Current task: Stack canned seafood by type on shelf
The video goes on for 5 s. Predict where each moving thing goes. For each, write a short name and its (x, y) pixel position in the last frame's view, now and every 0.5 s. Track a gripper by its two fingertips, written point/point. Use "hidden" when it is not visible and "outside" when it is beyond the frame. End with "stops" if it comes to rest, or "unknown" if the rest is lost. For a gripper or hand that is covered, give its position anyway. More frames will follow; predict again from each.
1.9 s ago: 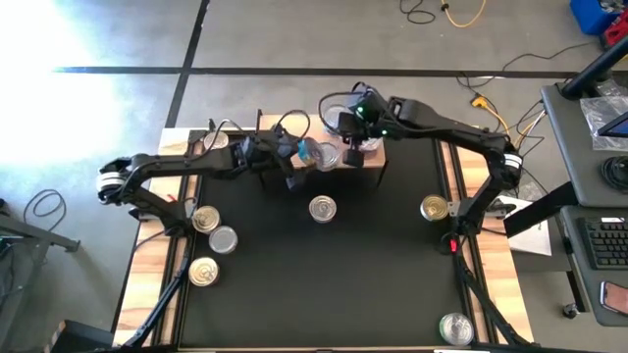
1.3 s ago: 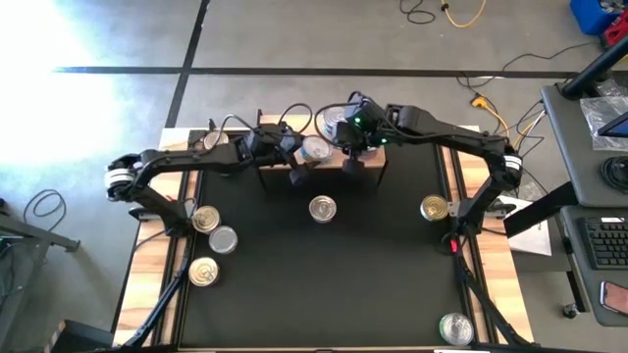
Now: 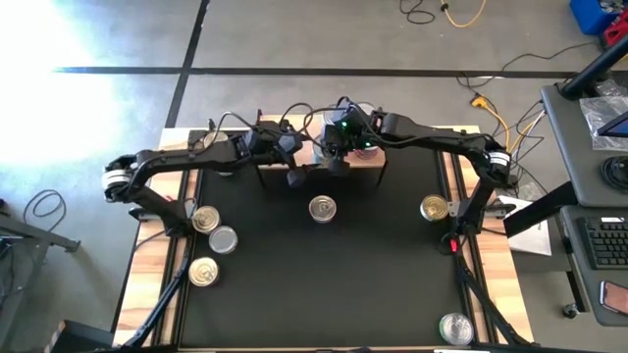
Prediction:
left gripper: (317, 140)/(314, 166) (304, 124)/(308, 145) (307, 123)/(311, 144) (309, 125)/(313, 146) (311, 126)/(314, 147) (315, 132)/(318, 153) (315, 134)/(317, 156) (315, 139)/(318, 162) (317, 139)/(321, 160) (317, 136)/(323, 157) (318, 133)/(324, 153)
right gripper: (320, 154)/(323, 158) (323, 136)/(325, 140) (338, 143)/(340, 147) stops

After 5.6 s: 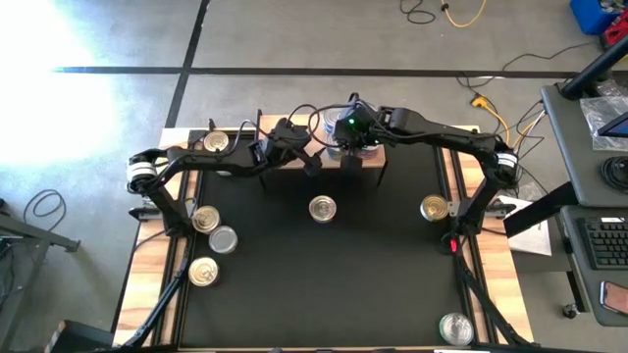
flat silver can: (224, 240) (224, 240) (224, 240) (224, 240) (224, 240) (224, 240) (224, 240) hidden hidden hidden (240, 240)
left gripper: (318, 129)/(326, 148) (306, 164)/(311, 193) (293, 199)/(295, 237) (287, 216)/(296, 253) (282, 232)/(296, 269) (306, 216)/(320, 245) (297, 213)/(308, 244) (264, 218)/(271, 252) (234, 223)/(238, 257) (230, 226)/(232, 255) (242, 227)/(245, 254)
right gripper: (335, 143)/(337, 147) (338, 149)/(339, 153) (341, 155)/(342, 159) (347, 192)/(348, 196) (353, 229)/(354, 233) (351, 225)/(352, 229) (348, 223)/(349, 227) stops

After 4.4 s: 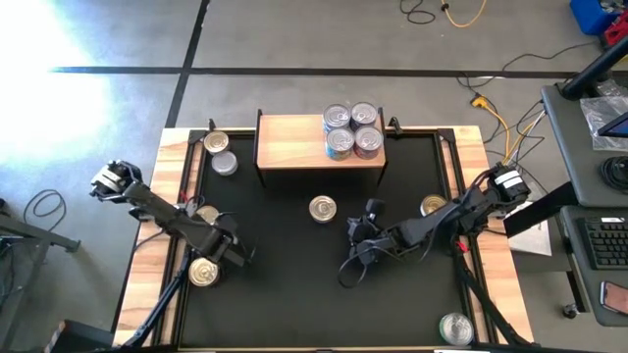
flat silver can: hidden (240, 240) (258, 245) (280, 250) stops
left gripper: (228, 226)/(230, 255) (240, 227)/(243, 254) (241, 242)/(251, 264) (240, 261)/(258, 276) (245, 267)/(262, 275) (245, 269)/(262, 277) (241, 277)/(256, 288) (250, 271)/(261, 282) (261, 266)/(270, 274) (256, 265)/(267, 274) (251, 261)/(265, 276)
right gripper: (347, 219)/(348, 223) (350, 219)/(351, 223) (337, 227)/(338, 231) (320, 238)/(321, 242) (297, 229)/(298, 233) (300, 255)/(301, 259) (292, 261)/(293, 265) (288, 245)/(289, 248) (292, 246)/(293, 250) (303, 242)/(304, 246) (309, 242)/(310, 246)

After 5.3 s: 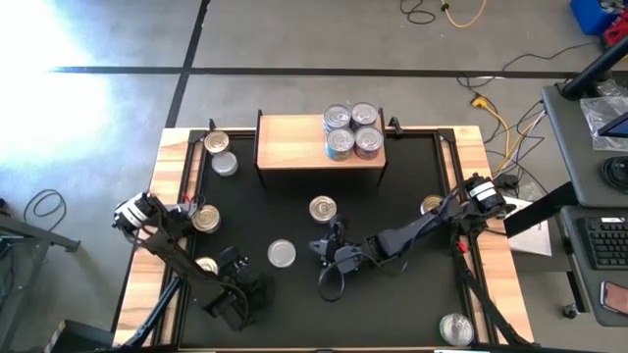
gold-lidded can: (434, 208) (434, 208) hidden (434, 208) (434, 208) hidden hidden hidden hidden (422, 200) (362, 245)
left gripper: (250, 261)/(265, 277) (254, 259)/(268, 280) (258, 256)/(272, 280) (244, 258)/(261, 286) (261, 232)/(280, 257) (267, 221)/(286, 243) (270, 217)/(289, 238) (271, 218)/(289, 239) (271, 219)/(289, 239) (271, 219)/(289, 239) (272, 222)/(290, 244)
right gripper: (309, 244)/(310, 248) (291, 256)/(292, 260) (283, 256)/(284, 260) (329, 259)/(329, 272) (377, 213)/(376, 253) (405, 199)/(402, 231) (416, 196)/(413, 222) (421, 195)/(418, 222) (429, 193)/(427, 219) (422, 187)/(420, 213) (361, 232)/(372, 254)

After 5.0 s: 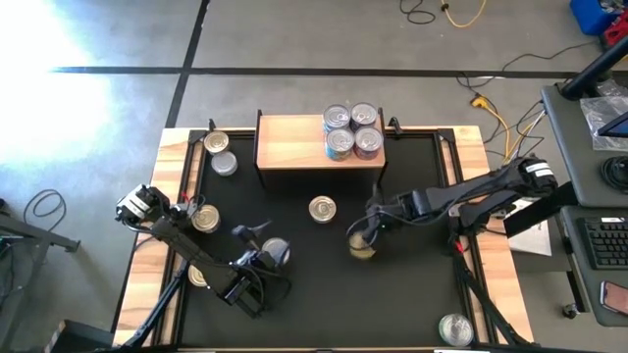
gold-lidded can: (362, 245) (355, 251) (343, 258) (339, 265) (342, 266) (340, 264) (320, 238) (308, 184) (299, 145) stops
left gripper: (272, 222)/(290, 244) (298, 263)/(305, 268) (319, 255)/(327, 281) (331, 256)/(333, 280) (336, 255)/(337, 281) (334, 253)/(333, 278) (312, 225)/(311, 255) (301, 171)/(299, 199) (294, 133)/(291, 158) (297, 132)/(288, 157) (301, 127)/(292, 157)
right gripper: (361, 232)/(372, 254) (358, 238)/(368, 261) (348, 245)/(355, 270) (344, 252)/(348, 277) (346, 253)/(351, 278) (347, 252)/(350, 277) (337, 231)/(336, 253) (320, 175)/(319, 197) (305, 135)/(305, 157) (300, 134)/(299, 158) (301, 133)/(299, 157)

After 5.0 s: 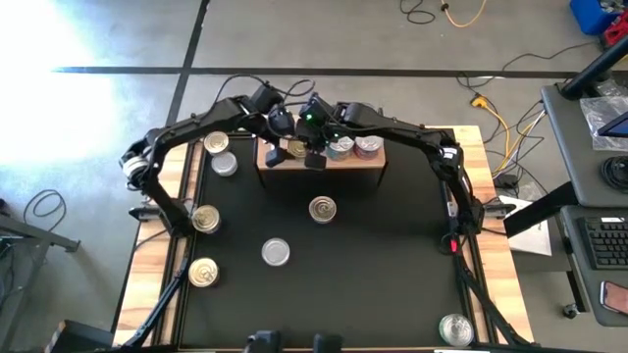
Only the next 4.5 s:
gold-lidded can: (298, 145) (302, 141) (302, 139) (305, 133) (307, 126) (308, 125) (309, 127) (309, 130) (309, 130) hidden
left gripper: (301, 127)/(292, 157) (290, 113)/(295, 142) (263, 143)/(263, 175) (265, 167)/(265, 197) (267, 191)/(266, 219) (266, 203)/(266, 229) (264, 207)/(266, 231) (261, 211)/(265, 233) (259, 214)/(265, 235) (260, 217)/(267, 238)
right gripper: (301, 133)/(299, 157) (305, 129)/(301, 153) (306, 127)/(301, 151) (309, 121)/(302, 144) stops

